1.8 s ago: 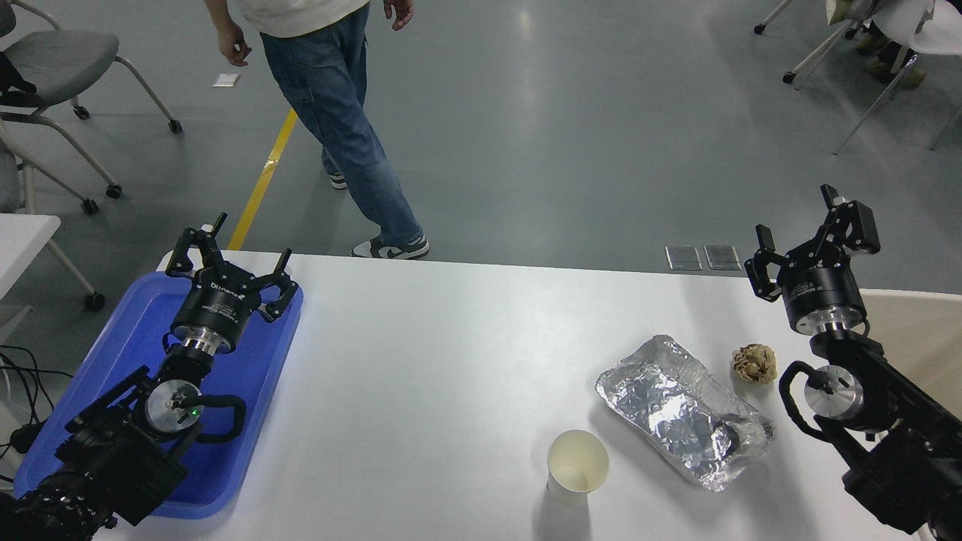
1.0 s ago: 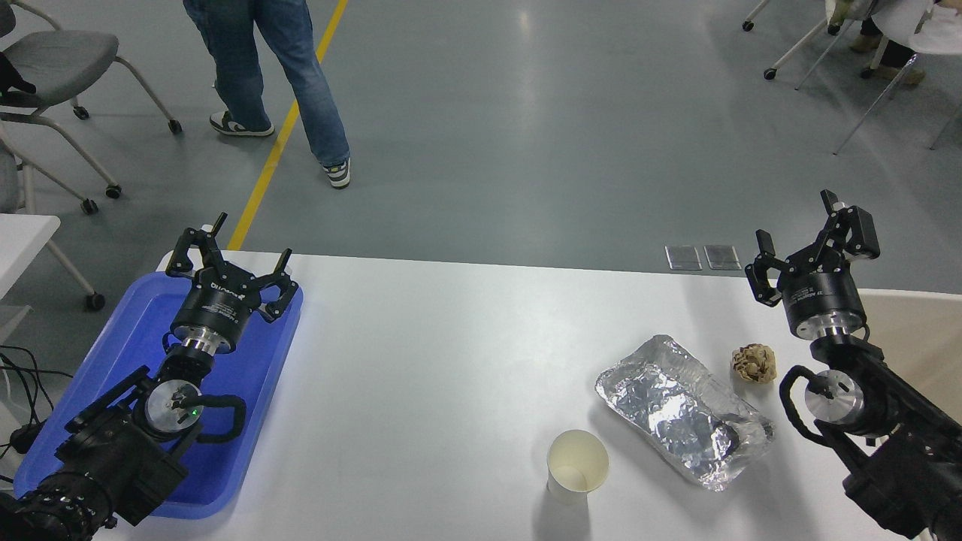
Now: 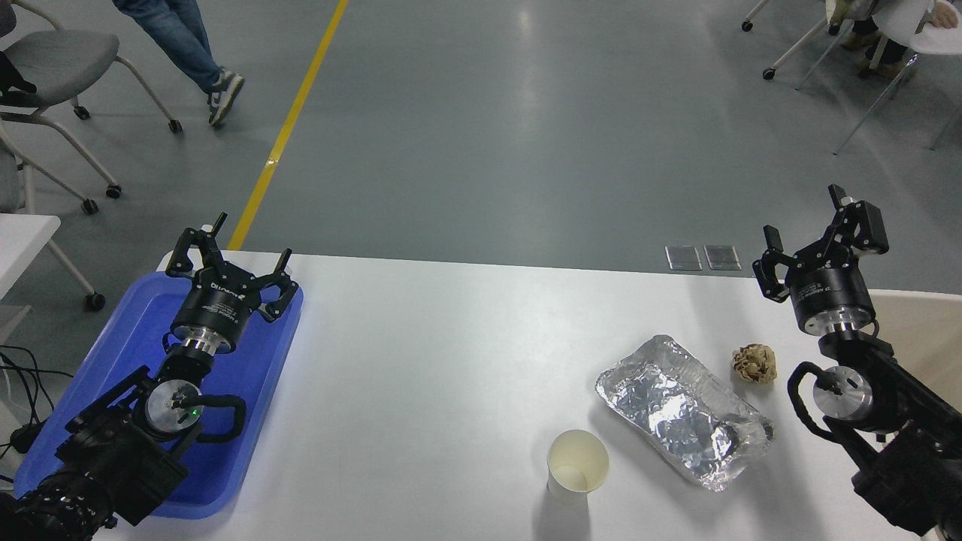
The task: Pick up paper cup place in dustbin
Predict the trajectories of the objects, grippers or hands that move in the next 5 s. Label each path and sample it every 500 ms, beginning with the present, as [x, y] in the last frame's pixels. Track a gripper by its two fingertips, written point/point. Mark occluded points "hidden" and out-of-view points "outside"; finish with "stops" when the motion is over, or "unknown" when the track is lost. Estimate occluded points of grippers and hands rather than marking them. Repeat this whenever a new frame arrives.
white paper cup: [576, 467] [576, 467] [576, 467] [576, 467] [576, 467] [576, 467] [576, 467] [576, 467] [576, 467] [577, 460] [595, 408]
robot's right gripper: [824, 186]/[764, 223] [829, 159]/[790, 209] [765, 204]/[797, 248] [779, 211]/[848, 227] [707, 280]/[780, 274] [640, 324]/[711, 318] [624, 400]/[692, 393] [602, 447]/[665, 439] [586, 471]/[638, 467] [603, 473]/[603, 473] [618, 416]/[618, 416]

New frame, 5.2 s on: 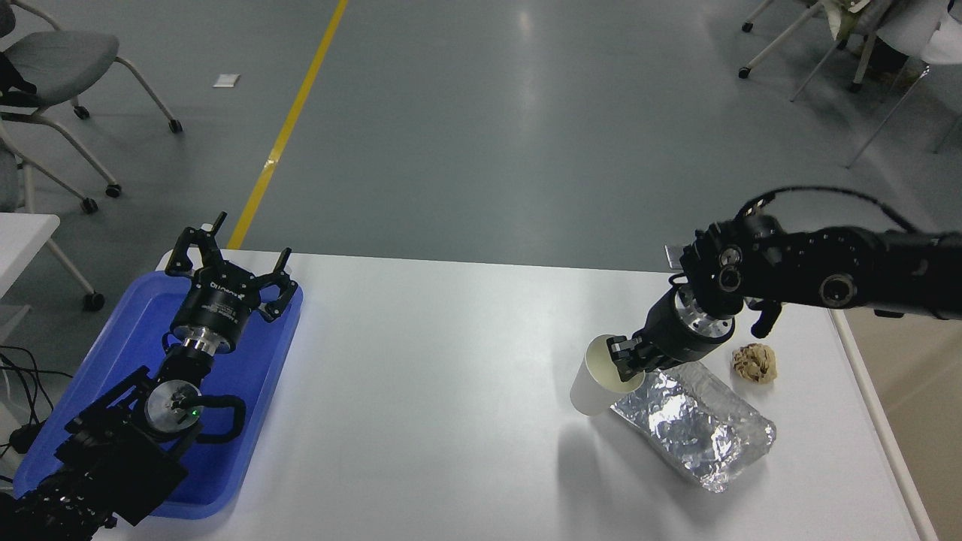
white paper cup: [606, 374] [672, 223] [715, 131] [791, 143] [941, 174] hidden hidden hidden [950, 404] hidden hidden
robot's right gripper: [638, 369]/[638, 369] [703, 226]/[703, 226] [749, 132]/[749, 132] [825, 165]/[825, 165] outside outside outside outside outside [952, 339]/outside [858, 201]/[914, 238]

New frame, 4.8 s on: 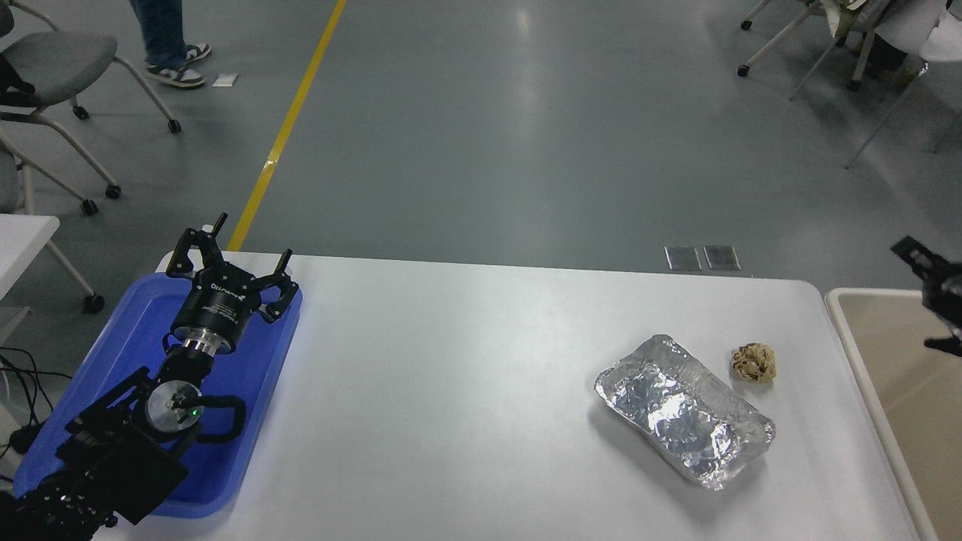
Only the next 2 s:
robot's right gripper: [905, 252]/[959, 297] [782, 171]/[843, 197] [733, 190]/[804, 201] [736, 197]/[816, 199] [751, 237]/[836, 235]

